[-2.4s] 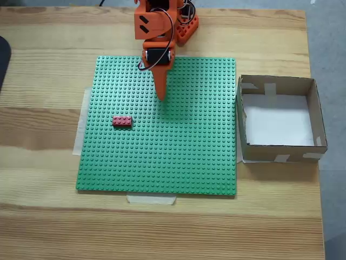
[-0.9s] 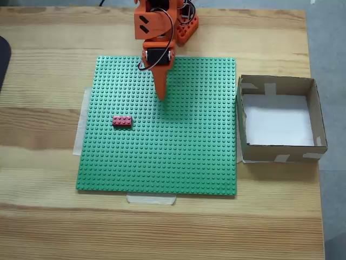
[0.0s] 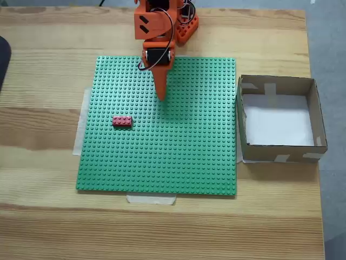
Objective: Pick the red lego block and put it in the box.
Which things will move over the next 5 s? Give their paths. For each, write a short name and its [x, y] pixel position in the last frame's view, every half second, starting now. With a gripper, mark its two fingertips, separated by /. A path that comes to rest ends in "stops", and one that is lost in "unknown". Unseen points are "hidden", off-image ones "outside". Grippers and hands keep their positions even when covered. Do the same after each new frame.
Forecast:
orange gripper: [161, 100]/[162, 99] [161, 100]/[161, 99] [161, 99]/[161, 98] [155, 97]/[156, 95] [139, 95]/[141, 91] [124, 93]/[126, 87] [126, 108]/[127, 97] [128, 124]/[127, 107] [128, 133]/[127, 113] [124, 136]/[124, 116] [121, 136]/[122, 118]

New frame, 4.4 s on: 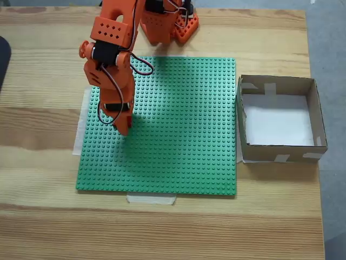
red lego block: [122, 121] [122, 121] [122, 121] [122, 121] [122, 121] [122, 117] [142, 110] [176, 101] [209, 92] [238, 88] [257, 90]
orange gripper: [124, 135]/[125, 116] [121, 137]/[122, 118] [121, 133]/[122, 118] [120, 130]/[122, 119] [120, 128]/[122, 118] [119, 125]/[121, 115] [141, 117]/[141, 108] [177, 107]/[176, 98] [214, 97]/[210, 89] [244, 93]/[239, 85] [264, 95]/[258, 87]

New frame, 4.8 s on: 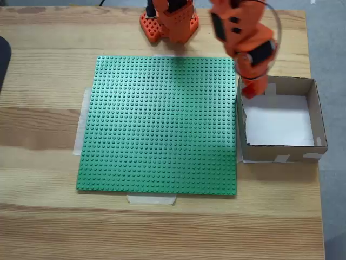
red lego block: [253, 88] [264, 93] [275, 98] [277, 99] [278, 105] [277, 130] stops
orange gripper: [260, 93]/[254, 85] [271, 98]/[264, 89] [281, 102]/[274, 94] [283, 104]/[276, 95] [284, 104]/[276, 95] [277, 97]/[268, 91] [227, 80]/[225, 78] [182, 85]/[182, 83] [162, 94]/[162, 92] [159, 98]/[160, 96] [162, 99]/[162, 98]

